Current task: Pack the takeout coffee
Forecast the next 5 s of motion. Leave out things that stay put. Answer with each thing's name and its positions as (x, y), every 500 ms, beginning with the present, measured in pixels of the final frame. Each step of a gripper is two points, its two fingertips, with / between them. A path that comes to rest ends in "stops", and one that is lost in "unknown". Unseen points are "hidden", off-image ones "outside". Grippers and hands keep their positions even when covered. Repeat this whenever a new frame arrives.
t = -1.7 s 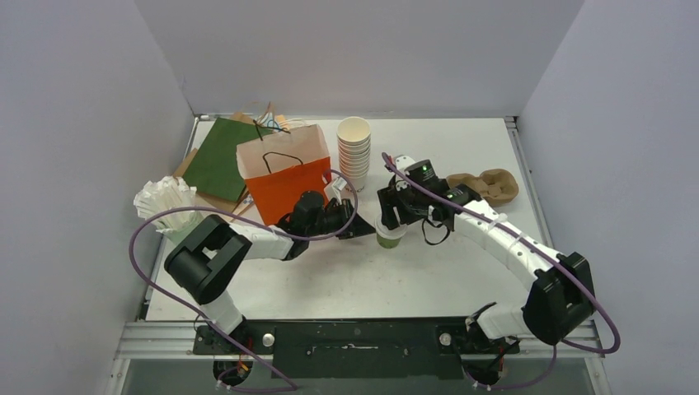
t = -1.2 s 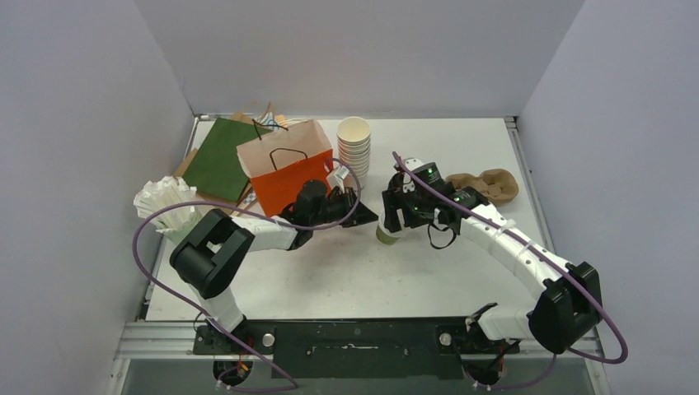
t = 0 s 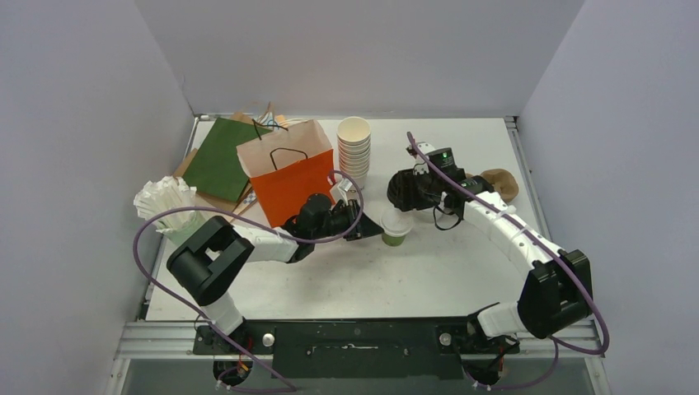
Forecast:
left gripper: (383, 228)/(381, 234) (386, 228)/(383, 234) (387, 229)/(385, 234) (389, 229)/(386, 234) (390, 228)/(388, 233) (392, 227)/(390, 231) (392, 226)/(390, 231) (389, 220)/(387, 225) (389, 216)/(387, 222) stops

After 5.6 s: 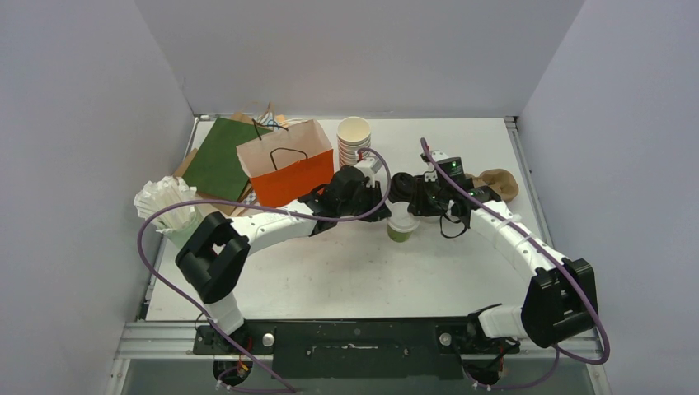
left gripper: (391, 212)/(389, 218) (391, 212)/(389, 218) (392, 212)/(389, 218) (391, 210)/(387, 217) (388, 206)/(384, 214) (385, 202)/(380, 211) (356, 191)/(351, 201) (279, 165)/(274, 179) (270, 164)/(265, 180) stops
right gripper: (410, 211)/(417, 215) (410, 211)/(418, 216) (410, 211)/(418, 217) (407, 212)/(417, 217) (400, 216)/(415, 218) (393, 220)/(412, 218) (388, 224)/(410, 219) (387, 227)/(408, 219) (386, 225)/(406, 218) stops

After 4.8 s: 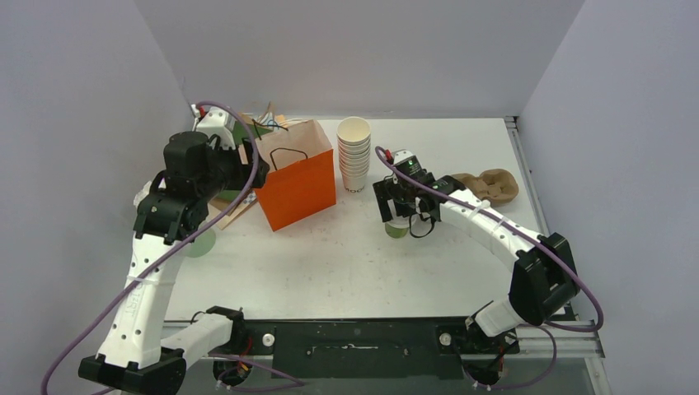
left gripper: (269, 167)/(264, 184) (270, 169)/(264, 187) (270, 169)/(264, 187) (263, 167)/(259, 185) (253, 163)/(247, 181) (272, 154)/(264, 174) (336, 137)/(324, 155) (365, 131)/(352, 148) (367, 134)/(354, 149) stops
right gripper: (384, 222)/(405, 215) (383, 220)/(404, 215) (386, 222)/(406, 216) (388, 223)/(409, 217) (391, 220)/(412, 215) (396, 198)/(414, 198) (399, 155)/(413, 165) (396, 136)/(406, 150) (386, 136)/(396, 149) (376, 136)/(386, 148) (371, 136)/(381, 146)

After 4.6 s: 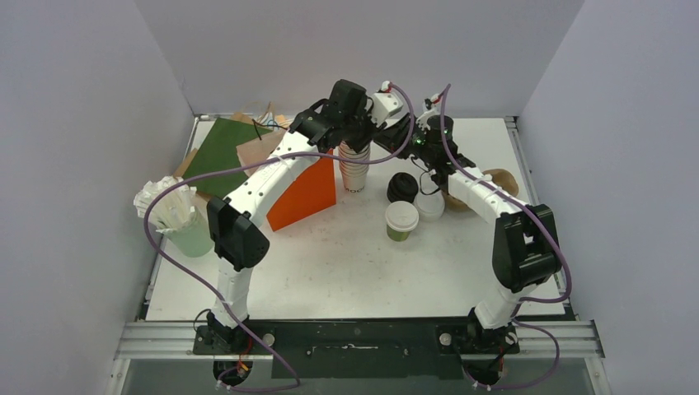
left gripper: (368, 137)/(356, 151) (366, 137)/(354, 151) (367, 139)/(354, 152) (366, 138)/(354, 152) (365, 135)/(353, 149) (367, 134)/(355, 147) (374, 138)/(361, 152) (378, 150)/(364, 164) (368, 203)/(353, 219) (364, 243)/(350, 261) (373, 256)/(360, 273)
right gripper: (374, 136)/(383, 147) (370, 135)/(380, 145) (370, 136)/(380, 146) (370, 136)/(380, 146) (368, 136)/(379, 146) (370, 137)/(381, 148) (380, 138)/(391, 149) (389, 141)/(401, 152) (394, 158)/(408, 166) (396, 172)/(412, 178) (393, 180)/(411, 183)

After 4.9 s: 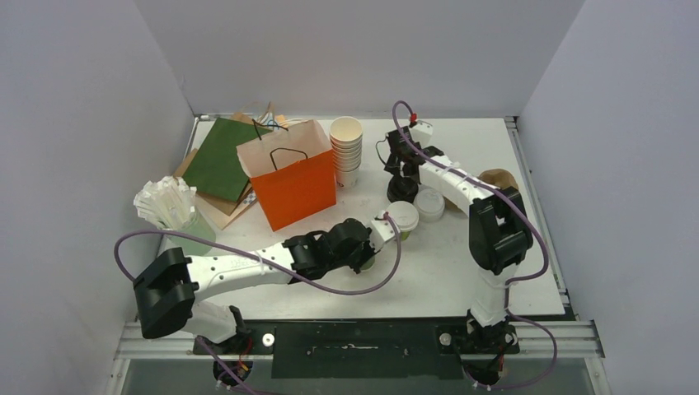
left gripper: (372, 255)/(359, 272) (378, 264)/(364, 280) (378, 253)/(361, 272) (371, 235)/(353, 259) (354, 222)/(339, 246) (347, 219)/(332, 245) (345, 219)/(330, 246) (345, 220)/(330, 247) (341, 223)/(327, 249) stops

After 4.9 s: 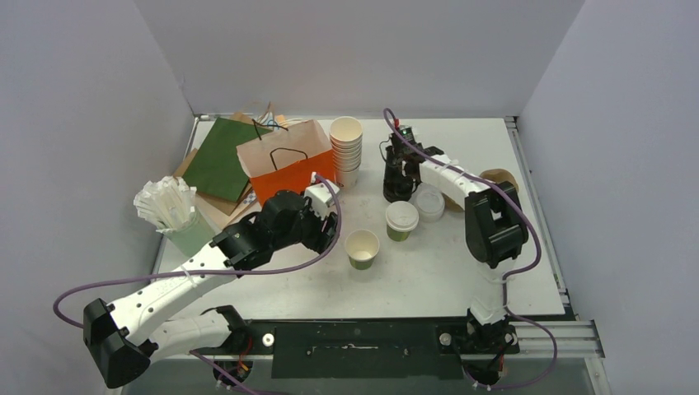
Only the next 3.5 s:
green cup with white lid: (401, 220) (401, 220) (401, 220) (400, 220) (399, 220) (412, 226) (431, 234) (442, 239)
left gripper: (336, 224)/(323, 251) (336, 226)/(322, 243) (340, 228)/(325, 244) (340, 228)/(325, 244) (340, 228)/(325, 244) (342, 227)/(328, 243) (346, 226)/(332, 241) (348, 226)/(334, 240)
right gripper: (387, 188)/(405, 190) (378, 199)/(397, 199) (377, 193)/(398, 191) (380, 205)/(401, 201) (384, 218)/(404, 211) (395, 225)/(416, 219) (408, 230)/(430, 225) (417, 234)/(439, 229)

